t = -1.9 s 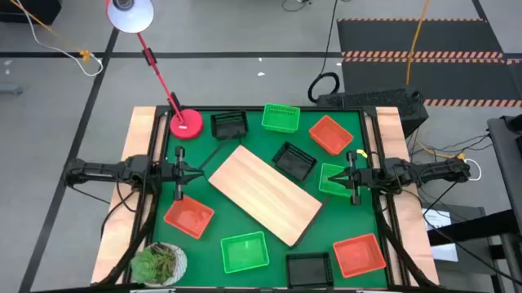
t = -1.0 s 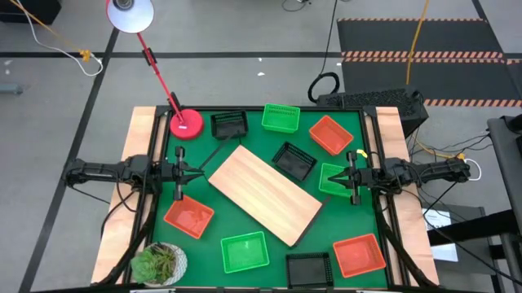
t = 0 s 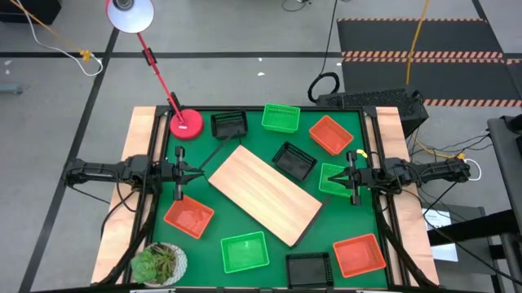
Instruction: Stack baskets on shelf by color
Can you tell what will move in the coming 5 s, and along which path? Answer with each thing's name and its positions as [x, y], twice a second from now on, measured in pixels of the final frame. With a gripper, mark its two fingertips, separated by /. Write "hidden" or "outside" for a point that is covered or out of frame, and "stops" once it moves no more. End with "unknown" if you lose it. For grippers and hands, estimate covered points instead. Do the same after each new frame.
robot's left gripper: [204, 173]/[204, 175] [204, 173]/[204, 175] [204, 173]/[204, 175] [204, 173]/[204, 175] [204, 173]/[204, 175] [204, 173]/[204, 175] [204, 172]/[204, 174] [204, 172]/[204, 174] [204, 172]/[204, 174] [204, 172]/[204, 174] [196, 163]/[196, 165]
robot's right gripper: [327, 181]/[327, 181] [327, 181]/[327, 181] [327, 181]/[327, 181] [327, 181]/[327, 181] [327, 181]/[327, 181] [327, 181]/[327, 181] [329, 179]/[329, 179] [333, 175]/[333, 175] [335, 161]/[335, 161] [327, 154]/[327, 154] [322, 157]/[322, 157]

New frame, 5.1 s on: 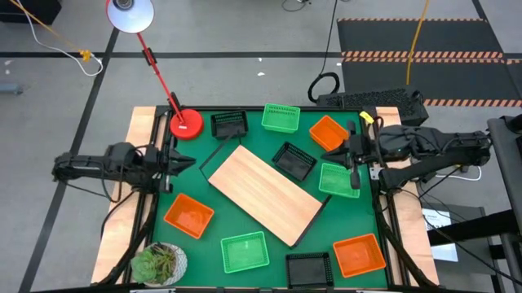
robot's left gripper: [197, 161]/[197, 163] [225, 156]/[225, 158] [243, 162]/[242, 164] [245, 163]/[245, 165] [250, 163]/[250, 166] stops
robot's right gripper: [320, 158]/[320, 158] [317, 161]/[317, 161] [309, 164]/[309, 164] [312, 146]/[312, 146] [305, 149]/[307, 145] [301, 154]/[303, 150] [303, 153]/[304, 151] [302, 151]/[304, 147] [304, 152]/[305, 149] [304, 151]/[304, 150] [303, 148]/[304, 147]

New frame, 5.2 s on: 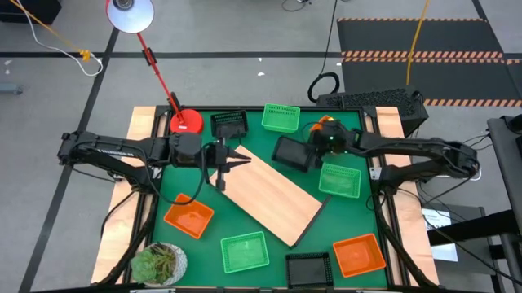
black plastic basket: [293, 153] [292, 159] [290, 162] [288, 166] [286, 169] [270, 171] [256, 173] [245, 177] [241, 176] [239, 174] [235, 173]
robot's left gripper: [252, 159]/[252, 162] [270, 153]/[270, 162] [288, 153]/[288, 163] [284, 155]/[284, 161] [282, 159]/[282, 159] [258, 162]/[258, 162] [242, 168]/[243, 169] [231, 175]/[232, 175] [224, 173]/[225, 174] [224, 171]/[226, 172] [224, 170]/[230, 173]
robot's right gripper: [304, 143]/[304, 142] [303, 147]/[303, 147] [298, 158]/[298, 157] [296, 159]/[296, 159] [297, 160]/[297, 156] [314, 155]/[315, 147] stops

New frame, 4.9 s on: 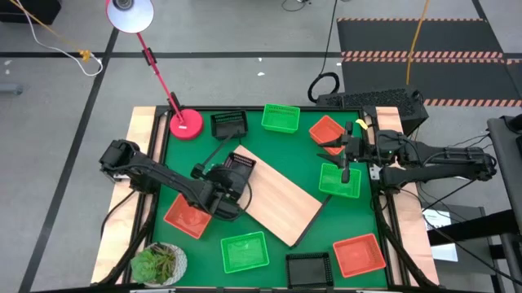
robot's left gripper: [223, 170]/[228, 173] [246, 182]/[250, 187] [266, 203]/[269, 210] [253, 210]/[257, 215] [234, 197]/[239, 201] [226, 192]/[230, 196] [242, 195]/[247, 200] [239, 189]/[243, 194] [238, 190]/[242, 196] [247, 177]/[251, 181] [240, 172]/[245, 177]

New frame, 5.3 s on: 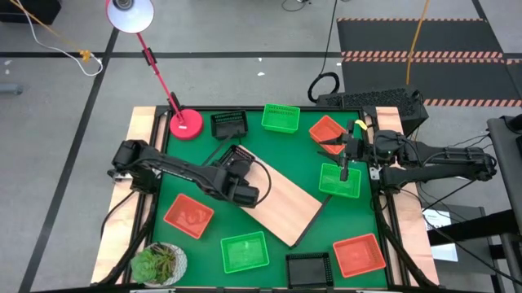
robot's left gripper: [235, 174]/[242, 179] [234, 174]/[242, 180] [239, 179]/[244, 184] [241, 179]/[246, 184] [241, 180]/[246, 184] [243, 181]/[244, 183] [242, 183]/[244, 184] [242, 183]/[244, 184] [242, 182]/[245, 184] [248, 177]/[253, 182] [250, 174]/[253, 181]
robot's right gripper: [318, 151]/[319, 143] [318, 151]/[319, 143] [318, 150]/[319, 142] [318, 150]/[319, 142] [318, 150]/[319, 142] [318, 150]/[319, 142] [318, 150]/[319, 142] [318, 150]/[319, 142] [318, 150]/[319, 142] [318, 150]/[319, 142] [317, 164]/[317, 156]

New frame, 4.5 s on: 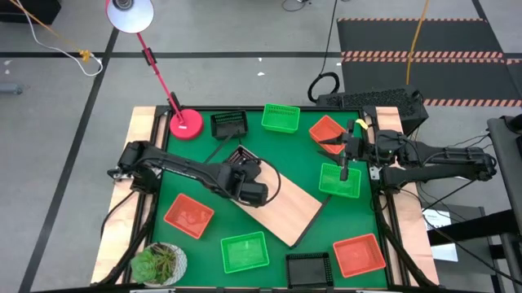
black plastic basket: [309, 270] [309, 270] [309, 270] [309, 270] [309, 270] [310, 271] [311, 274] [308, 268] [298, 239] [285, 219] [282, 214]
robot's left gripper: [248, 177]/[253, 182] [250, 174]/[253, 181] [249, 169]/[252, 177] [252, 176]/[256, 183] [254, 173]/[258, 181] [261, 175]/[264, 182] [264, 175]/[266, 183] [270, 187]/[272, 196] [267, 199]/[270, 215] [266, 190]/[269, 203] [263, 186]/[266, 198]
robot's right gripper: [318, 150]/[319, 142] [317, 164]/[317, 156] [327, 228]/[325, 219] [339, 269]/[336, 260] [326, 263]/[324, 254] [320, 259]/[319, 247] [321, 261]/[320, 259] [322, 250]/[322, 250] [311, 219]/[311, 218] [295, 199]/[295, 199] [291, 198]/[291, 198]

